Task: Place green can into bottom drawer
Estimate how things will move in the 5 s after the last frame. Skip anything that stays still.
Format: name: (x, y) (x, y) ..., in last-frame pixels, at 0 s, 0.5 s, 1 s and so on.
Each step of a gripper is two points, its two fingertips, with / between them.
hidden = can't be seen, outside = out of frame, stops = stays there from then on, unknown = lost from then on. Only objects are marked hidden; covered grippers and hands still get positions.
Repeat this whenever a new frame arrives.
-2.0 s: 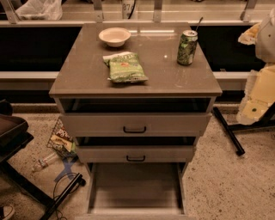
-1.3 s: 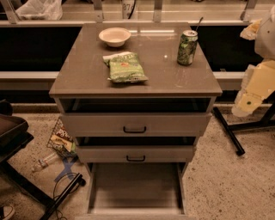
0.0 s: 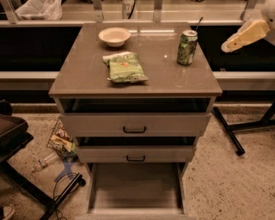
green can: (187, 48) (187, 48) (187, 48) (187, 48) (187, 48) (187, 48) (187, 48) (184, 49) (183, 48) (184, 48) (193, 50)
robot gripper: (224, 48)/(267, 0) (220, 49)/(257, 0) (207, 47)/(239, 0) (191, 43)/(220, 1) (185, 45)/(212, 11) (180, 48)/(204, 23) (175, 49)/(189, 33) (175, 46)/(183, 37) (174, 46)/(182, 36) (175, 46)/(184, 35) (185, 49)/(194, 36)

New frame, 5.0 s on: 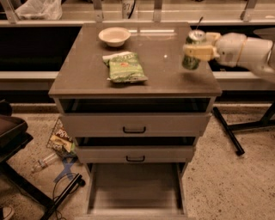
green can: (193, 50) (205, 77) (208, 90) (207, 96) (194, 105) (177, 126) (164, 153) (159, 163) (153, 173) (140, 176) (127, 180)
robot gripper: (185, 49)/(194, 36) (197, 77)/(207, 62) (201, 91)/(210, 74) (200, 97)/(208, 79) (187, 107)/(195, 90) (171, 130)/(178, 113) (158, 159)/(164, 141) (152, 169)/(157, 152) (147, 179)/(151, 162) (133, 183)/(137, 167) (120, 188)/(124, 172)

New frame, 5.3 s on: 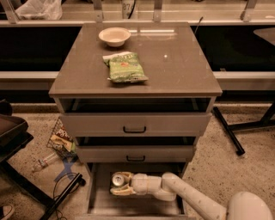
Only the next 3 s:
green can: (119, 183) (117, 186) (116, 190) (116, 192) (115, 192) (114, 193) (113, 196)
robot gripper: (111, 191)/(114, 175) (110, 194)/(113, 179) (110, 198)/(113, 183) (110, 199)/(113, 184) (109, 199)/(112, 185) (108, 200)/(112, 182) (111, 209)/(116, 176)

